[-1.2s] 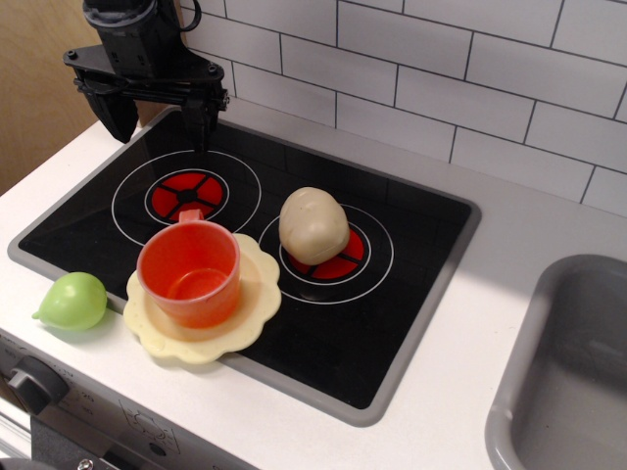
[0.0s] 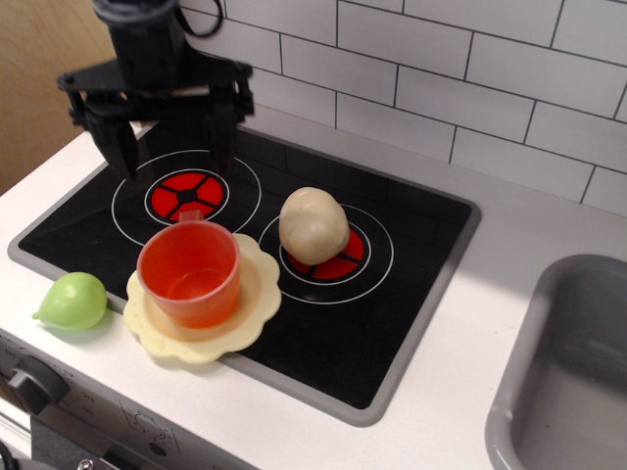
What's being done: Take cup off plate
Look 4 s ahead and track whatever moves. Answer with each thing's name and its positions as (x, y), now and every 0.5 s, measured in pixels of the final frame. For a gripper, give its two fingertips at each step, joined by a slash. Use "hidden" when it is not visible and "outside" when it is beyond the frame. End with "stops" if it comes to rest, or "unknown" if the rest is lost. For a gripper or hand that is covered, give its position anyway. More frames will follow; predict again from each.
red plastic cup: (190, 272) (190, 272) (190, 272) (192, 270) (212, 260) (248, 256) (287, 275) (326, 302) (350, 319)
black robot gripper: (129, 179)/(221, 169) (155, 227)/(246, 216) (159, 231)/(235, 219) (170, 227)/(212, 221) (195, 213)/(228, 209) (242, 202)/(275, 201) (292, 222)/(323, 227) (341, 250)/(372, 262) (372, 270)/(403, 286)

